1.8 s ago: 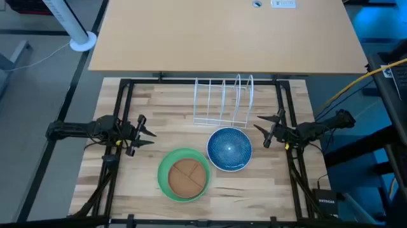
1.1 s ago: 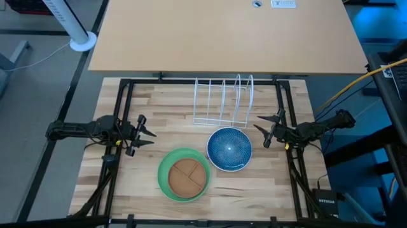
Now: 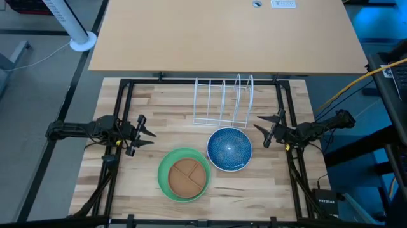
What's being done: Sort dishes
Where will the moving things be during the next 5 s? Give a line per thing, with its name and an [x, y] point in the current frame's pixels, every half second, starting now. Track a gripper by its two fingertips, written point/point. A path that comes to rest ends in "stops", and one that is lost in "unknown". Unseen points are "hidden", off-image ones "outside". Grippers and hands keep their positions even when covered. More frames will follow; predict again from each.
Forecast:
robot's right gripper: [254, 124]/[257, 117] [254, 124]/[257, 117] [260, 148]/[258, 139] [291, 155]/[285, 146] [274, 131]/[270, 123] [226, 141]/[225, 133] [188, 165]/[190, 158] [191, 167]/[194, 160] [197, 167]/[200, 161] [198, 168]/[201, 163] [195, 165]/[195, 165]

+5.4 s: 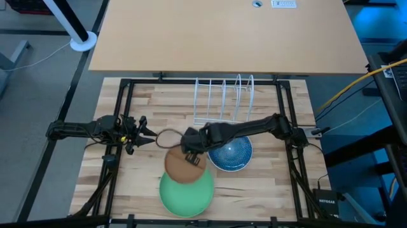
brown divided plate: [185, 163] [194, 111] [201, 96] [200, 100] [199, 104] [199, 106] [198, 107] [197, 109] [195, 111] [193, 113] [199, 110]
robot's left gripper: [157, 136]/[155, 141] [157, 136]/[155, 141] [158, 127]/[157, 132] [163, 127]/[163, 133] [191, 129]/[190, 134] [196, 128]/[195, 132] [193, 119]/[192, 124] [192, 122]/[192, 123] [192, 123]/[192, 124] [191, 128]/[191, 129] [199, 129]/[199, 130]
robot's right gripper: [197, 144]/[197, 144] [212, 100]/[212, 100] [220, 87]/[220, 87] [218, 91]/[218, 91] [217, 95]/[217, 95] [217, 96]/[217, 96] [216, 99]/[216, 99] [214, 101]/[215, 101] [207, 100]/[210, 98] [207, 92]/[212, 88] [220, 62]/[226, 58]

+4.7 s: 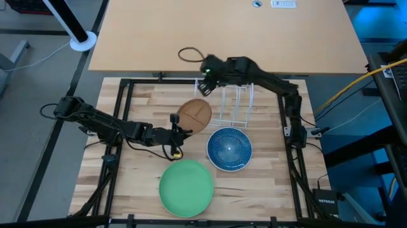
brown divided plate: [193, 117] [202, 106] [199, 94] [199, 97] stops
robot's left gripper: [192, 132]/[192, 133] [201, 118]/[201, 119] [201, 97]/[201, 98] [202, 99]/[203, 101] [201, 92]/[206, 96] [195, 95]/[199, 102] [189, 146]/[188, 154] [171, 192]/[167, 199] [166, 200]/[161, 206] [170, 196]/[166, 199] [171, 204]/[171, 204]
robot's right gripper: [209, 81]/[214, 77] [227, 57]/[233, 52] [228, 60]/[233, 55] [227, 67]/[232, 62] [227, 71]/[232, 65] [232, 85]/[236, 79] [227, 110]/[229, 103] [226, 128]/[228, 120] [222, 142]/[224, 134] [220, 150]/[222, 142] [217, 149]/[218, 141]

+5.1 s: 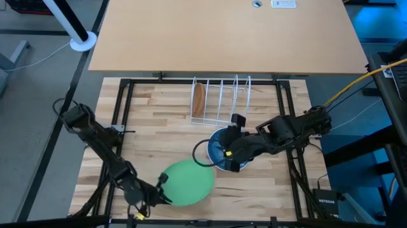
brown divided plate: [199, 100] [199, 100] [199, 100] [199, 100] [191, 98] [187, 99] stops
green plate: [186, 182] [203, 146] [220, 112] [231, 92] [228, 89] [225, 95] [223, 97] [224, 100] [225, 100] stops
white wire dish rack: [220, 103] [220, 103] [220, 103] [220, 103] [210, 103] stops
robot's left gripper: [171, 203]/[171, 203] [190, 164]/[190, 164] [213, 120]/[213, 120] [226, 95]/[226, 95] [227, 92]/[227, 92] [226, 91]/[228, 92] [224, 86]/[227, 89] [226, 90]/[229, 94] [227, 85]/[230, 91] [230, 93]/[231, 99] [230, 102]/[232, 109]
robot's right gripper: [216, 146]/[218, 138] [226, 113]/[229, 104] [248, 80]/[255, 71] [245, 80]/[250, 72] [244, 81]/[249, 72] [244, 82]/[249, 74] [240, 95]/[243, 86] [239, 99]/[242, 90] [237, 102]/[240, 93] [234, 107]/[236, 98] [233, 118]/[234, 110]

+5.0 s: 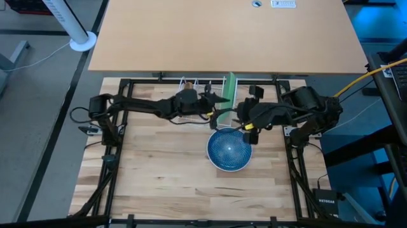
blue patterned plate: [230, 149] [230, 149] [230, 149] [230, 149] [229, 160] [229, 164] [227, 163] [224, 163] [221, 162] stops
white plate: [230, 149] [230, 149] [230, 149] [230, 150] [229, 161] [229, 164] stops
robot's left gripper: [230, 102]/[232, 109] [209, 146]/[206, 152] [210, 157]/[207, 163] [210, 158]/[207, 164] [210, 158]/[206, 163] [209, 163]/[205, 168] [209, 164]/[205, 169] [210, 165]/[205, 170] [210, 165]/[206, 170] [209, 169]/[207, 171] [208, 173]/[208, 173]
robot's right gripper: [233, 118]/[234, 110] [235, 130]/[236, 122] [243, 132]/[245, 127] [249, 137]/[252, 131] [241, 140]/[244, 135] [241, 141]/[244, 136] [243, 153]/[246, 147] [239, 167]/[242, 162] [232, 168]/[235, 162] [230, 169]/[232, 164] [224, 169]/[226, 163]

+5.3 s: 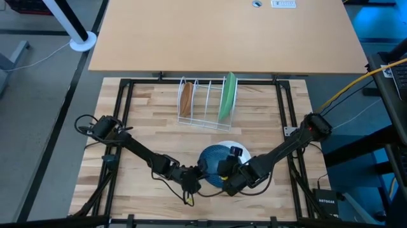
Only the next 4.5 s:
brown divided plate: [186, 99] [186, 99] [186, 99] [186, 99] [187, 99] [189, 99] [190, 99] [192, 102] [193, 107] [193, 108]
green plate: [227, 98] [227, 98] [227, 98] [227, 98] [228, 98] [230, 102] [232, 105] [233, 107] stops
blue patterned plate: [219, 166] [213, 152] [208, 133] [203, 110] [203, 95] [205, 97] [206, 101] [206, 102] [207, 105] [207, 108]
white wire dish rack: [207, 103] [207, 103] [207, 103] [207, 103] [208, 103] [209, 106] [211, 108] [212, 110] [214, 112] [214, 112]
robot's left gripper: [209, 174]/[209, 174] [210, 170]/[210, 170] [205, 154]/[205, 154] [198, 120]/[198, 120] [200, 99]/[200, 99] [204, 102]/[204, 102] [205, 107]/[206, 108] [206, 110]/[209, 113] [208, 116]/[210, 122] [209, 119]/[210, 125]
robot's right gripper: [221, 169]/[222, 162] [228, 152]/[229, 144] [232, 134]/[234, 125] [249, 103]/[253, 94] [252, 101]/[256, 92] [250, 104]/[254, 95] [249, 108]/[253, 99] [248, 113]/[251, 104] stops

